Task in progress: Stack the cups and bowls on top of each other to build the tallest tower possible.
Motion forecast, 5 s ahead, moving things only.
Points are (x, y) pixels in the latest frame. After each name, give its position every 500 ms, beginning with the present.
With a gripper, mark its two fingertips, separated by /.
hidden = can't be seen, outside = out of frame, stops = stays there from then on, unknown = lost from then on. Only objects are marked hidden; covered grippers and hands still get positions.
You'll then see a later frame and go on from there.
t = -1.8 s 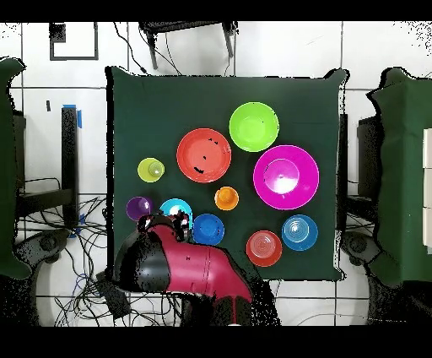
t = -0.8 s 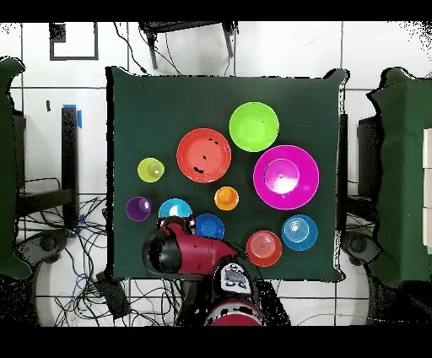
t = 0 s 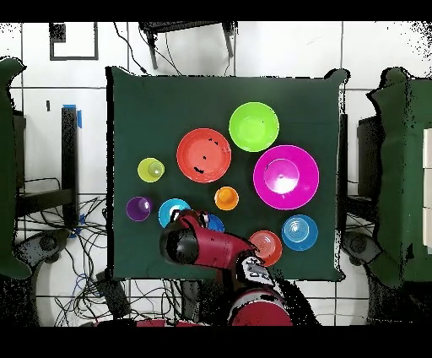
gripper: (188, 209)/(201, 210) (187, 201)/(200, 201) (187, 193)/(200, 193) (190, 185)/(202, 186) (190, 184)/(202, 185) (190, 183)/(203, 183) (191, 182)/(203, 183) (197, 178)/(210, 179) (208, 172)/(221, 173) stops

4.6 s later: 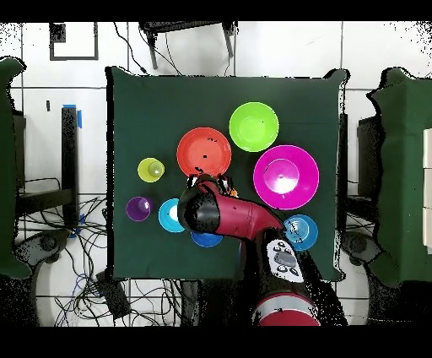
gripper: (206, 173)/(219, 174) (205, 175)/(218, 176) (208, 173)/(221, 174) (222, 169)/(236, 171) (225, 170)/(238, 172) (219, 173)/(231, 175) (219, 172)/(232, 173) (223, 168)/(236, 169) (230, 166)/(243, 166) (239, 171)/(251, 171) (238, 173)/(250, 173)

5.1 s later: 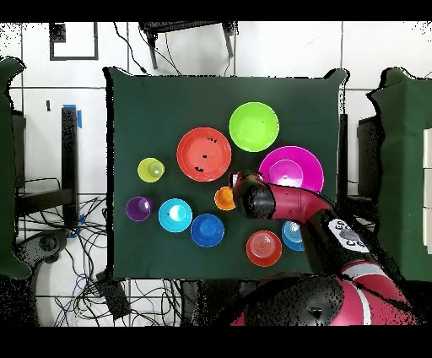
gripper: (238, 173)/(250, 172) (242, 167)/(254, 167) (249, 162)/(263, 162) (249, 162)/(262, 162) (245, 167)/(258, 167) (240, 176)/(253, 175) (244, 176)/(257, 175) (251, 170)/(265, 169) (247, 175)/(260, 173) (242, 180)/(255, 176) (253, 182)/(266, 179)

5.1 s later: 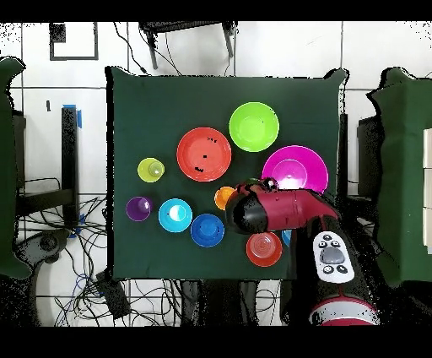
gripper: (254, 183)/(267, 180) (260, 179)/(273, 176) (260, 180)/(273, 178) (261, 177)/(274, 174) (263, 174)/(276, 171) (259, 176)/(272, 173) (258, 180)/(270, 177) (258, 181)/(270, 178) (259, 178)/(271, 175) (257, 175)/(269, 172) (257, 172)/(269, 169)

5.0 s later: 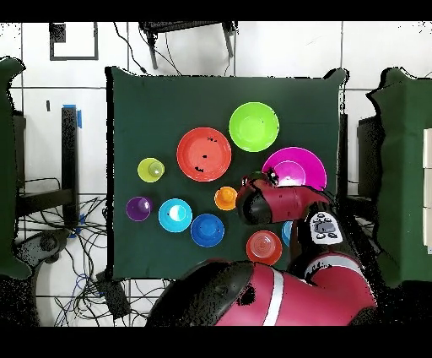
large magenta bowl: (294, 179) (294, 179) (302, 168) (303, 165) (302, 164) (302, 161) (299, 156) (295, 157) stops
gripper: (257, 172)/(269, 169) (261, 172)/(273, 169) (274, 168)/(274, 168) (274, 166)/(274, 166) (274, 165)/(274, 165) (274, 157)/(274, 157) (271, 154)/(271, 154) (267, 157)/(267, 157) stops

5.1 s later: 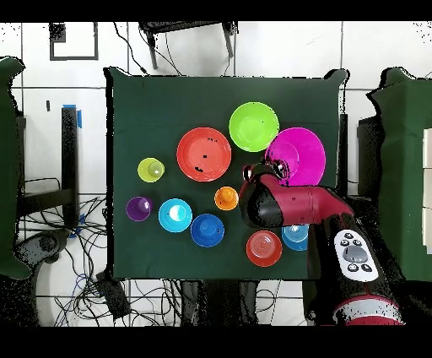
large magenta bowl: (296, 159) (296, 158) (296, 158) (295, 158) (293, 156) (290, 153) (287, 152) (280, 150) (280, 145) (281, 141) (279, 140)
gripper: (266, 158)/(266, 158) (268, 156)/(268, 156) (267, 158)/(267, 158) (266, 158)/(266, 158) (263, 156)/(263, 156) (260, 154)/(260, 154) (258, 153)/(258, 153) (251, 150)/(251, 150) (250, 147)/(250, 147) (251, 142)/(251, 142) (250, 140)/(250, 140)

